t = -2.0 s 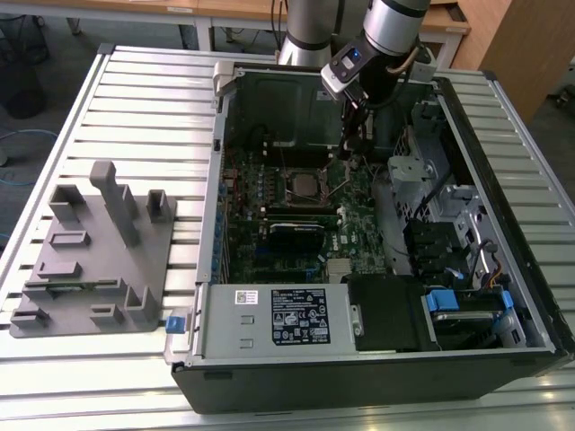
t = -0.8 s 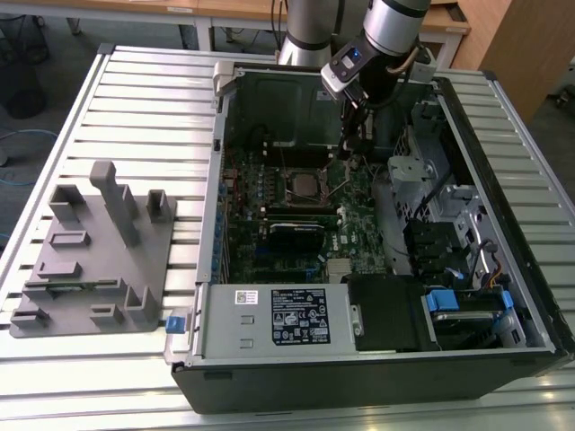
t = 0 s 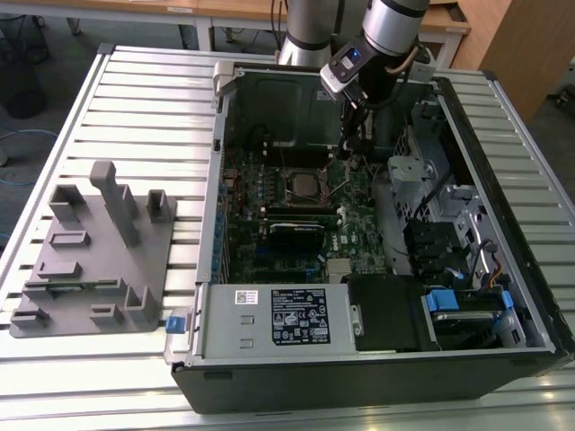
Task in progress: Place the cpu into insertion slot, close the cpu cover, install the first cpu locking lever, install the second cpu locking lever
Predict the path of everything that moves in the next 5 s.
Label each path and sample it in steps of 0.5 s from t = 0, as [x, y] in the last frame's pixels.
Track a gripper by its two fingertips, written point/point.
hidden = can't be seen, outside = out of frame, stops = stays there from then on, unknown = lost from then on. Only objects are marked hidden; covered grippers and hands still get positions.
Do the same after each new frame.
black robot gripper: [341, 158]/[346, 161] [341, 158]/[346, 161] [342, 159]/[347, 161] [343, 159]/[348, 162] [344, 159]/[349, 162] [348, 159]/[353, 162] [352, 160]/[357, 162] [355, 160]/[360, 163] [358, 161]/[363, 164] stops

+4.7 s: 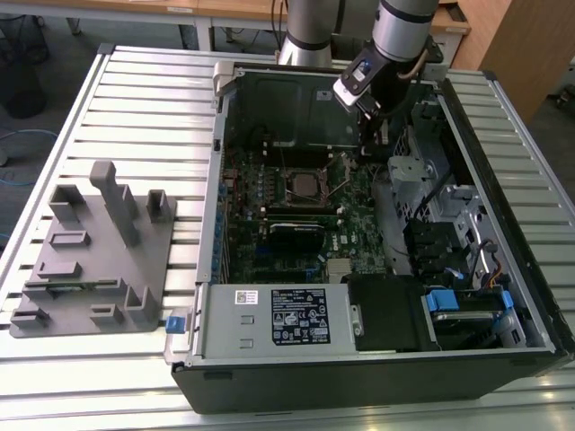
metal cpu socket cover: [337, 175] [337, 175] [337, 175] [337, 175] [337, 174] [335, 173] [332, 171] [328, 171] [322, 171] [313, 179] [306, 186]
black robot gripper: [358, 163]/[363, 166] [358, 165]/[363, 168] [357, 166]/[362, 169] [355, 167]/[361, 170] [353, 169]/[358, 171] [349, 169]/[355, 172] [344, 170]/[349, 172] [337, 170]/[343, 172] [329, 169]/[335, 172] [325, 169]/[331, 171] [324, 169]/[329, 172]

